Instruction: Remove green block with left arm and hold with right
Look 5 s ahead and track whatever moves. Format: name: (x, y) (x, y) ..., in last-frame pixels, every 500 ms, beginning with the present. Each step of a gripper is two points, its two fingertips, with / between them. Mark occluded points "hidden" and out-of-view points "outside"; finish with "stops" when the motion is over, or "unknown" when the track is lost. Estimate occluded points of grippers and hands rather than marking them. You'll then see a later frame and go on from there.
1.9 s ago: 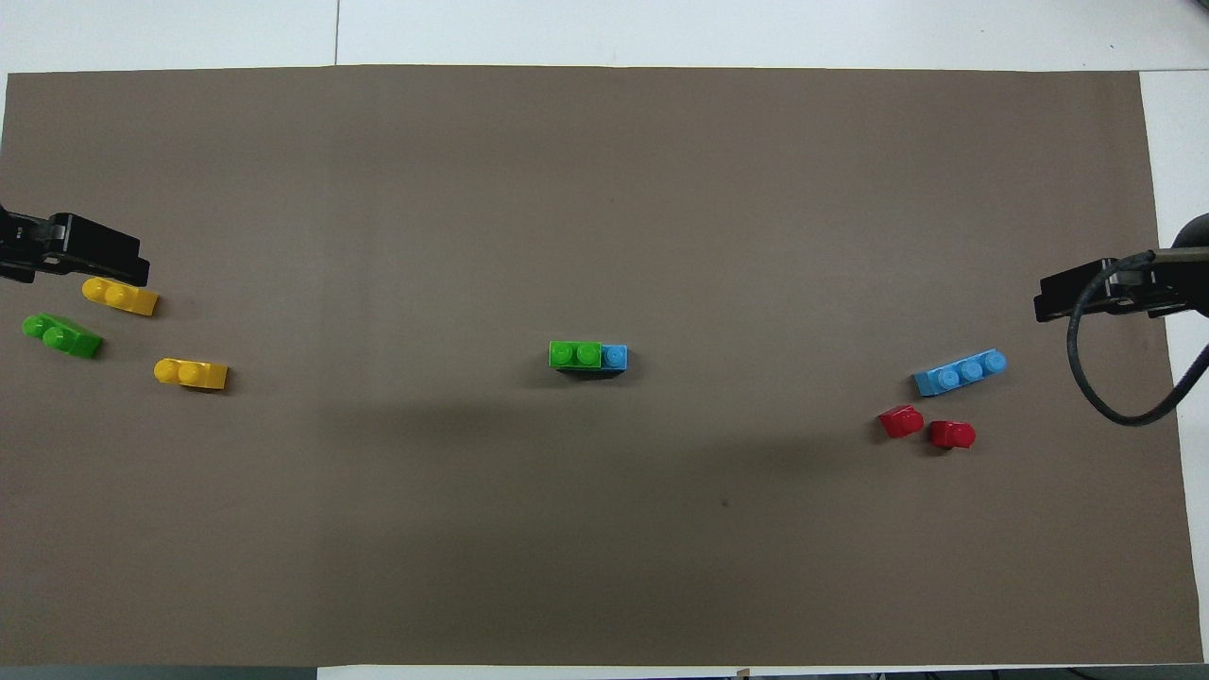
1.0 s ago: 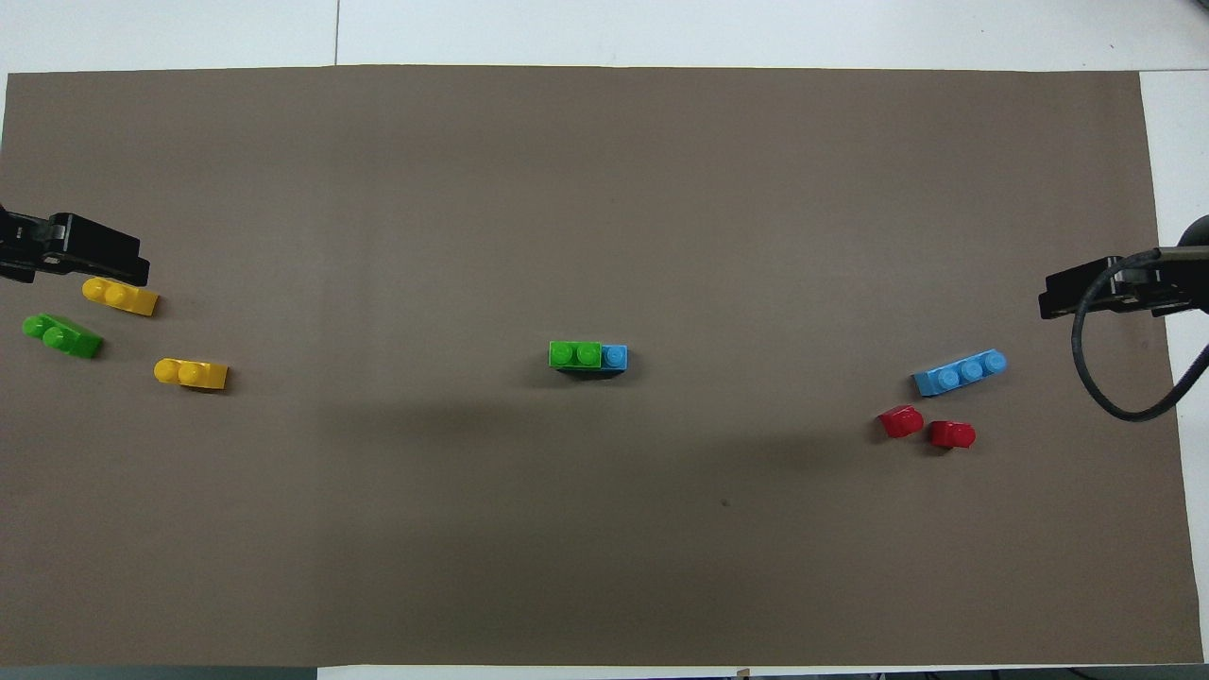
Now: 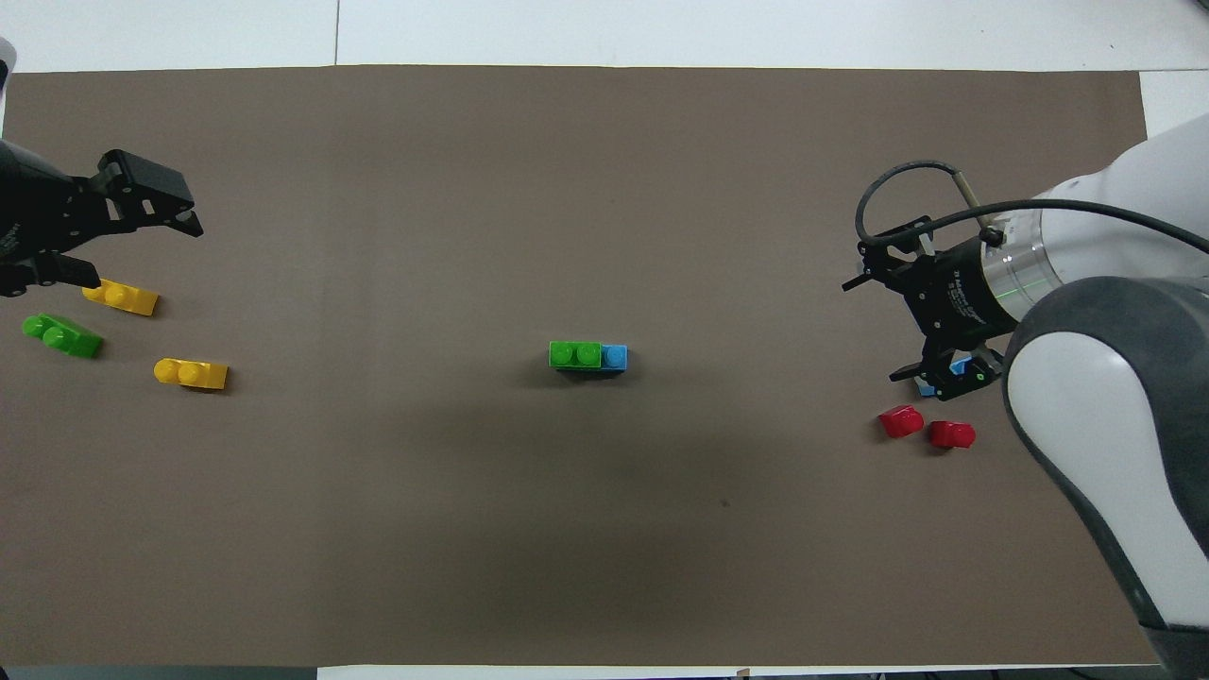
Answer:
robot's left gripper: (188, 223)/(92, 272) (268, 243)/(196, 319) (336, 261)/(299, 355) (416, 306)/(401, 400) (503, 323)/(503, 408) (549, 324)/(558, 400) (555, 329)/(568, 399) (557, 326)/(570, 395) (558, 320)/(571, 388) (561, 340)/(566, 368) (562, 341)/(566, 367)
robot's right gripper: (895, 369)/(850, 288) (788, 358)/(761, 281) (719, 361)/(706, 286) (685, 374)/(681, 304) (651, 388)/(649, 319) (632, 391)/(632, 324) (621, 396)/(621, 330) (620, 384)/(621, 335) (618, 372)/(618, 347) stops

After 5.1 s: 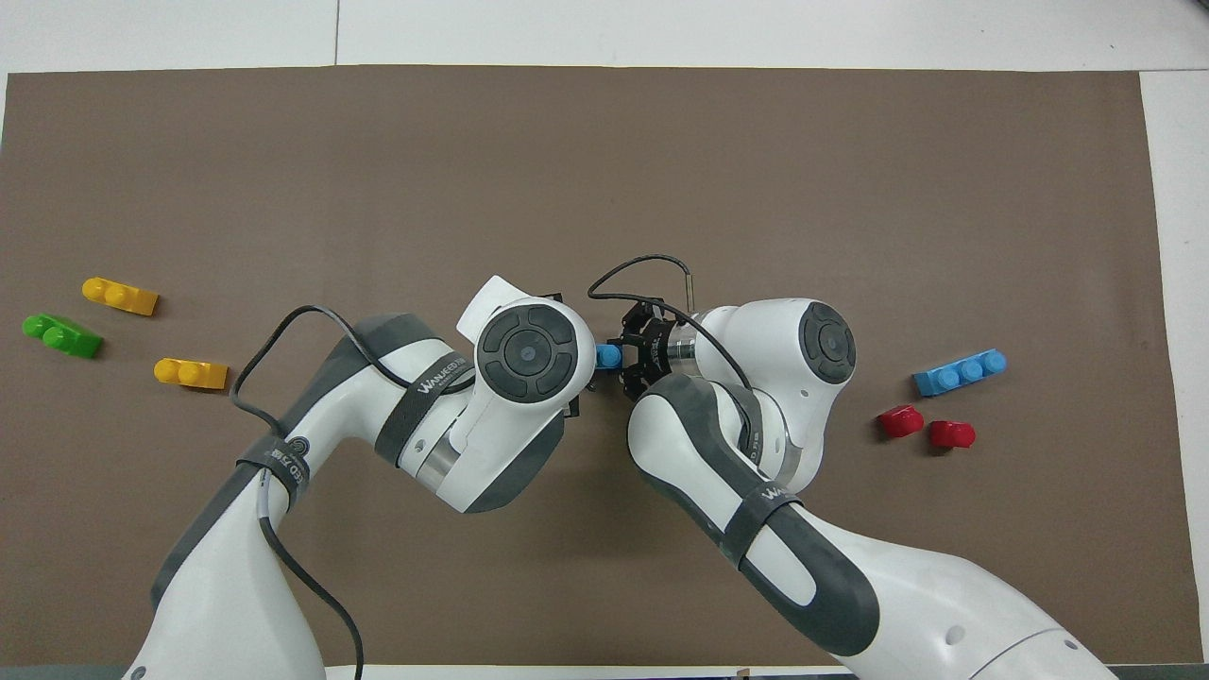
green block: hidden (476, 310) (382, 288) (246, 275) (226, 272) (251, 274) (261, 276) stops
blue block: (584, 357) (643, 334) (798, 312) (871, 310) (874, 313) stops
robot's left gripper: (561, 339)/(565, 365) (504, 312)/(509, 341) (377, 270)/(379, 300) (224, 256)/(219, 285) (222, 254)/(215, 281) (244, 253)/(235, 278) (255, 256)/(247, 279) (256, 249)/(242, 284) (239, 216)/(215, 279) (199, 206)/(145, 262) (148, 227)/(66, 265)
robot's right gripper: (614, 368)/(614, 344) (637, 355)/(636, 331) (842, 314)/(838, 289) (903, 322)/(900, 297) (899, 323)/(896, 299) (899, 326)/(895, 299) (906, 338)/(898, 284) (949, 339)/(926, 267) (1030, 367)/(965, 302) (1124, 365)/(1016, 345) (1175, 322)/(1060, 321)

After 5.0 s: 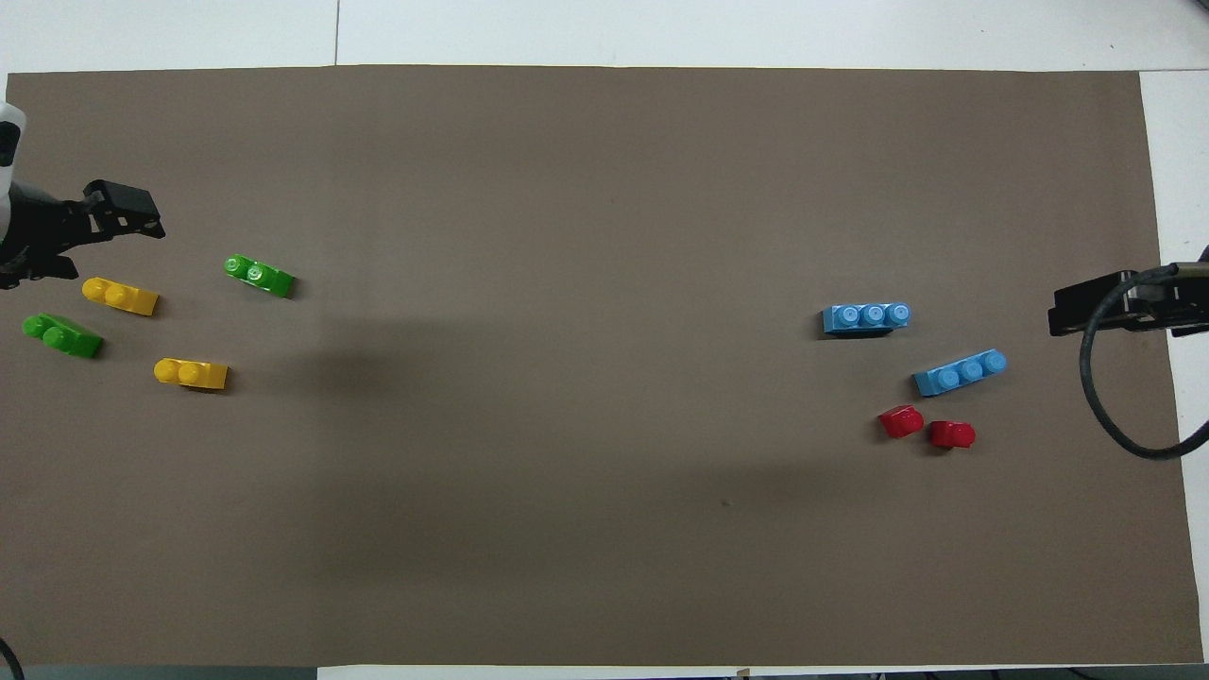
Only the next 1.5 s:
robot's left gripper: (148, 227)/(66, 265) (83, 266)/outside (96, 279)/outside (104, 289)/outside

